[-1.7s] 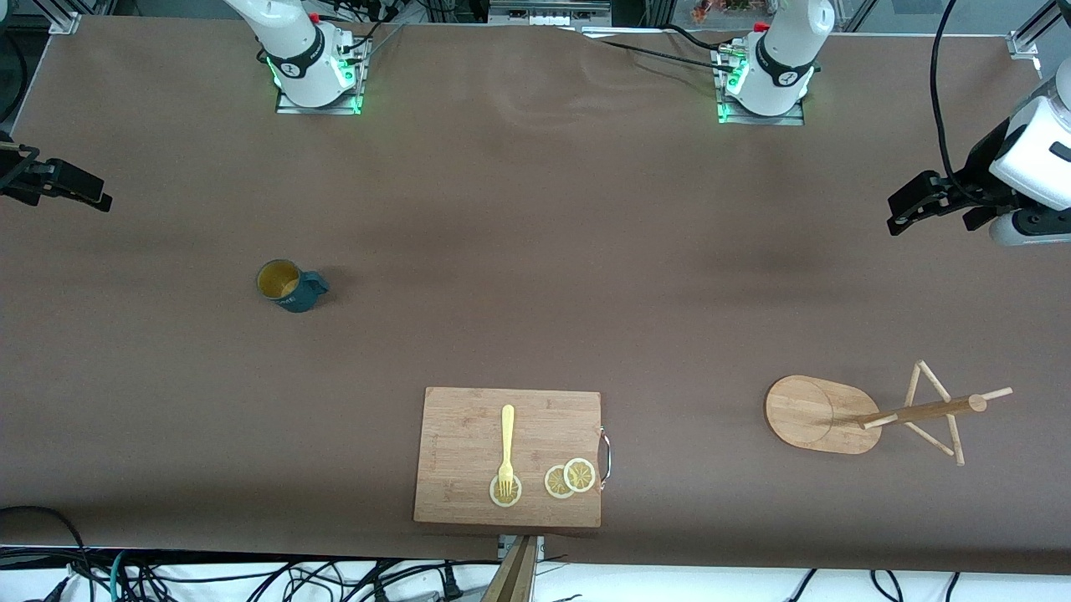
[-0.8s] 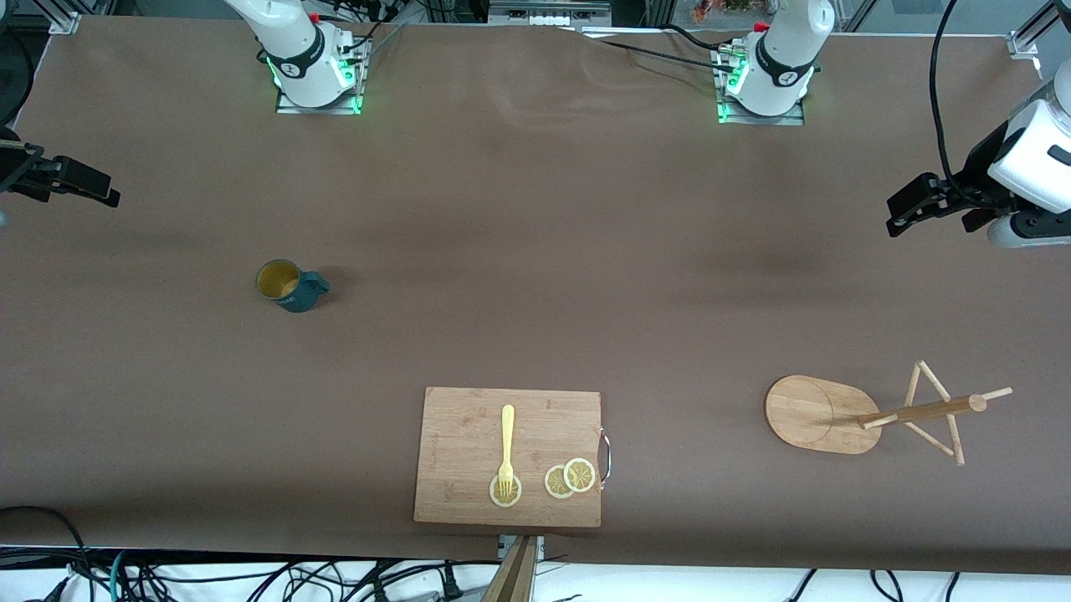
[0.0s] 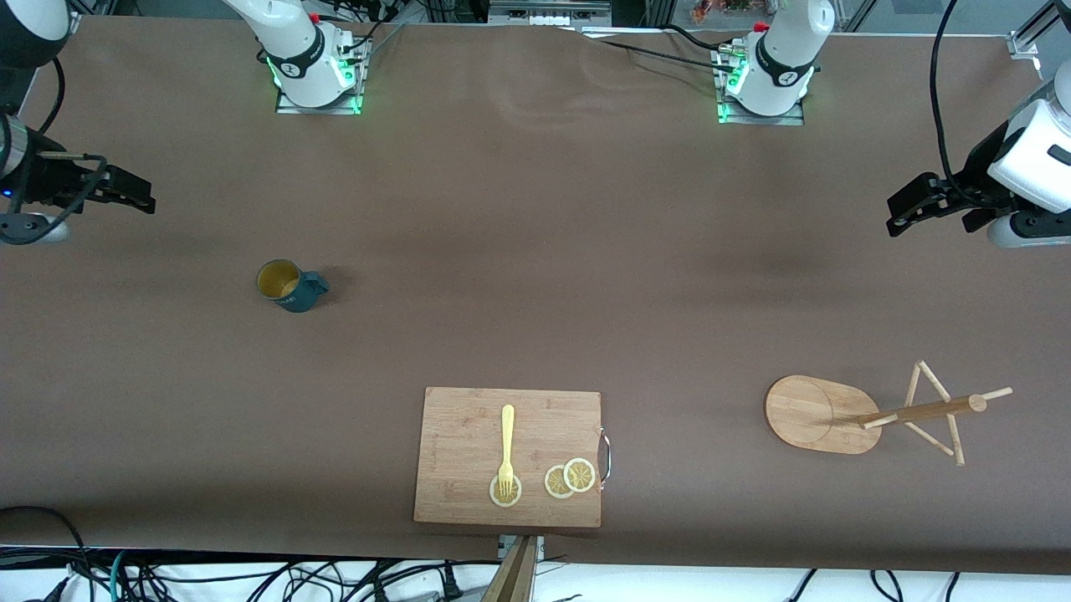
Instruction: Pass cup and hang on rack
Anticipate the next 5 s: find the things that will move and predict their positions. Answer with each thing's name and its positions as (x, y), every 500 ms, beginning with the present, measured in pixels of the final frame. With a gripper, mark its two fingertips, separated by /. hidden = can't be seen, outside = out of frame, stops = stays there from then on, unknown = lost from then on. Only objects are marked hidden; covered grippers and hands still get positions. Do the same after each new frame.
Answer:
teal mug with yellow interior: (289, 286) (289, 286) (289, 286) (289, 286) (289, 286) (290, 286) (293, 288) (354, 286) (470, 291) (558, 305) (577, 317)
robot's left gripper: (893, 228)/(963, 224) (888, 227)/(957, 224) (891, 226)/(961, 223) (905, 231)/(977, 227) (895, 240)/(965, 236) (892, 224)/(961, 220) (870, 226)/(937, 222) (855, 227)/(918, 224) (838, 231)/(900, 230) (833, 233)/(894, 232) (824, 226)/(883, 225)
robot's right gripper: (83, 207)/(149, 207) (94, 200)/(159, 200) (137, 234)/(196, 233) (191, 256)/(241, 254) (215, 274)/(259, 271) (243, 287)/(274, 285) (260, 286)/(261, 286) (312, 285)/(314, 285) (458, 278)/(460, 278) (532, 299)/(533, 300) (552, 309)/(554, 310)

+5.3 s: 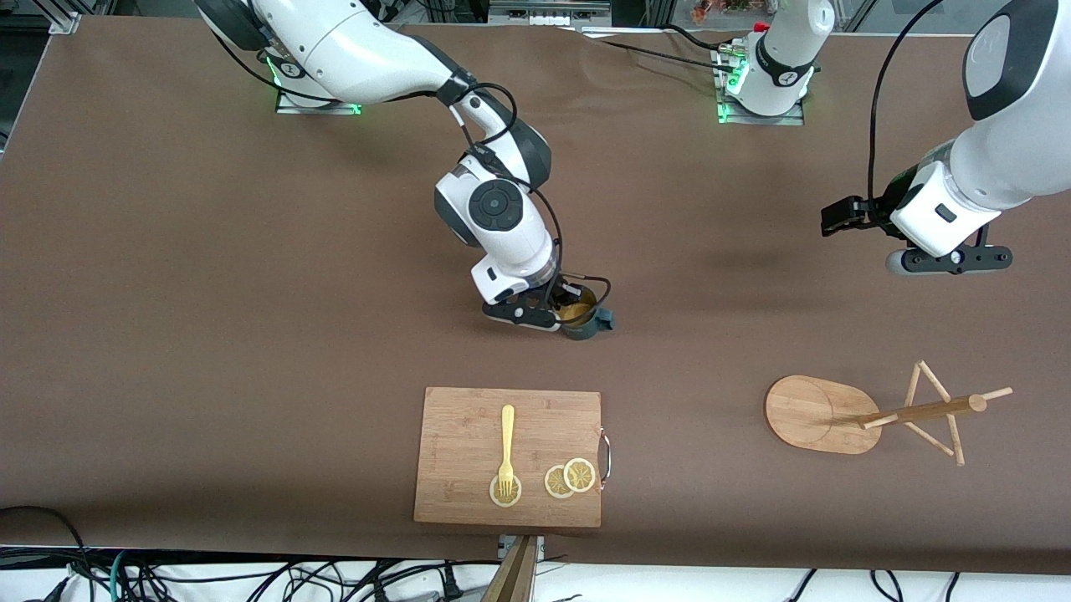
teal mug with yellow interior: (579, 314) (581, 310) (581, 309) (581, 309) (581, 309) (581, 309) (581, 309) (581, 309) (581, 309) (598, 319) (615, 329)
robot's left gripper: (826, 228)/(885, 227) (811, 248)/(866, 246) (784, 273)/(832, 276) (736, 279)/(777, 294) (710, 282)/(737, 313) (670, 276)/(686, 318) (653, 287)/(661, 332) (616, 289)/(621, 332) (601, 293)/(606, 331) (598, 309)/(599, 319) (616, 321)/(618, 330)
robot's right gripper: (555, 306)/(557, 306) (541, 307)/(559, 311) (451, 305)/(502, 312) (264, 290)/(324, 290) (146, 291)/(210, 284) (17, 217)/(89, 221) (28, 177)/(94, 181) (41, 184)/(107, 186) (40, 180)/(105, 183) (1, 177)/(74, 185) (1, 194)/(68, 205)

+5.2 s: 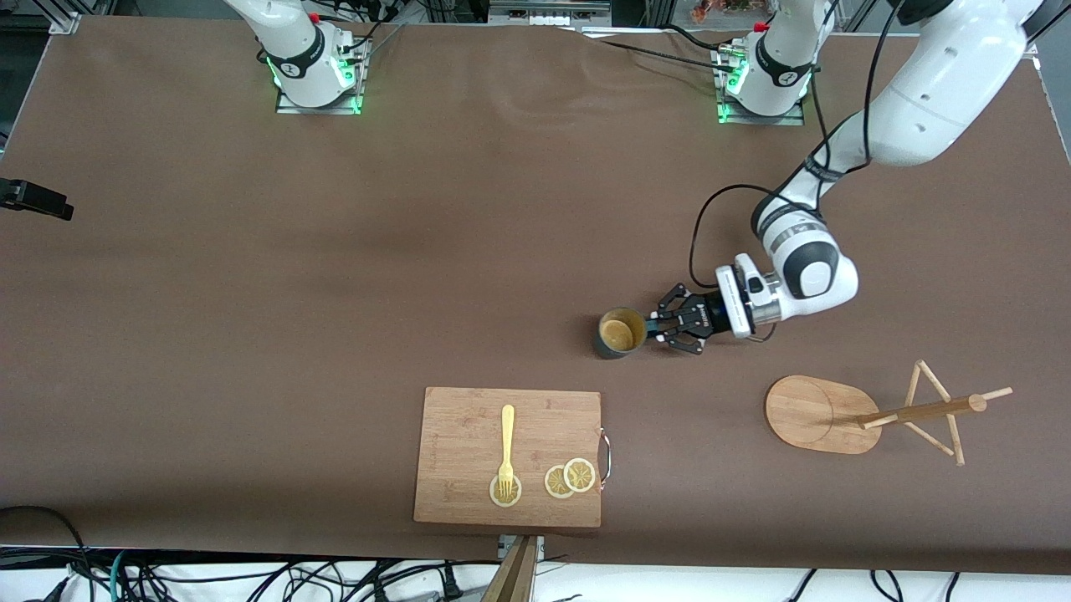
teal mug with yellow interior: (623, 333) (701, 323) (780, 314) (850, 310) (884, 333) (919, 357) (928, 370) (919, 375) (912, 375) stops
robot's left gripper: (639, 328)/(641, 338) (671, 317)/(675, 327) (781, 305)/(782, 314) (863, 286)/(858, 292) (916, 307)/(907, 310) (934, 335)/(923, 336) (946, 346)/(934, 346) (936, 352)/(924, 352) (932, 354)/(921, 354) (929, 354)/(917, 354) (938, 354)/(918, 354)
robot's right gripper: (1, 202)/(68, 213) outside/(65, 220) outside/(66, 220) outside/(65, 221) outside/(66, 222) (42, 225)/(106, 229) (64, 229)/(128, 233) (53, 217)/(120, 222) outside/(73, 190) (19, 191)/(89, 195) (28, 195)/(97, 199)

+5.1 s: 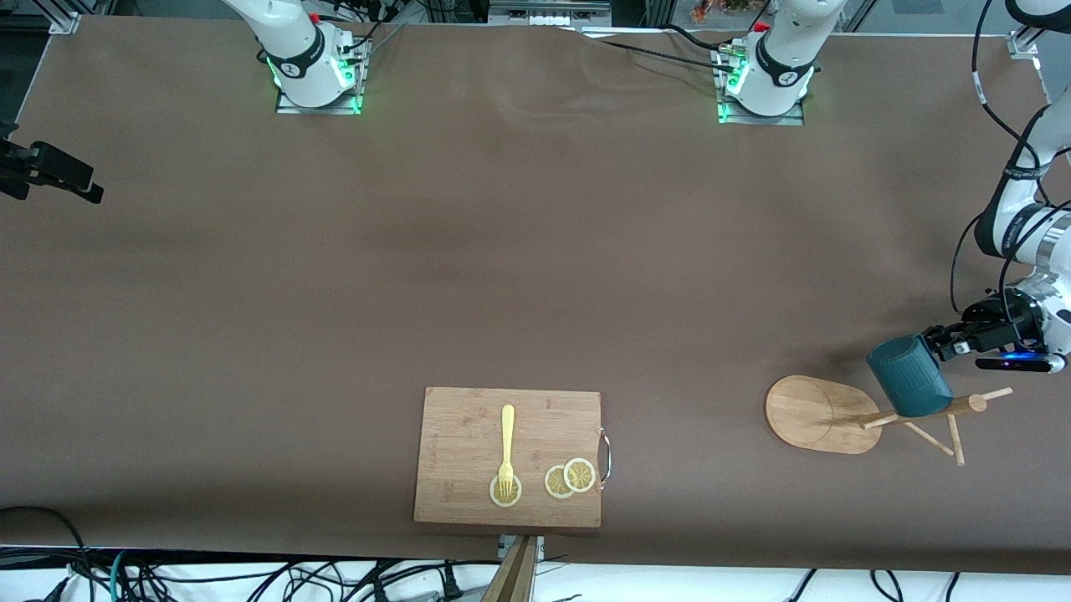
robot's left gripper: (943, 355)/(918, 354) (970, 341)/(931, 342) (1001, 303)/(979, 309) outside/(1065, 278) outside (1021, 200)/outside (936, 207)/(1001, 210) (898, 198)/(965, 196) (913, 197)/(980, 194) (915, 199)/(982, 195) (922, 198)/(989, 195)

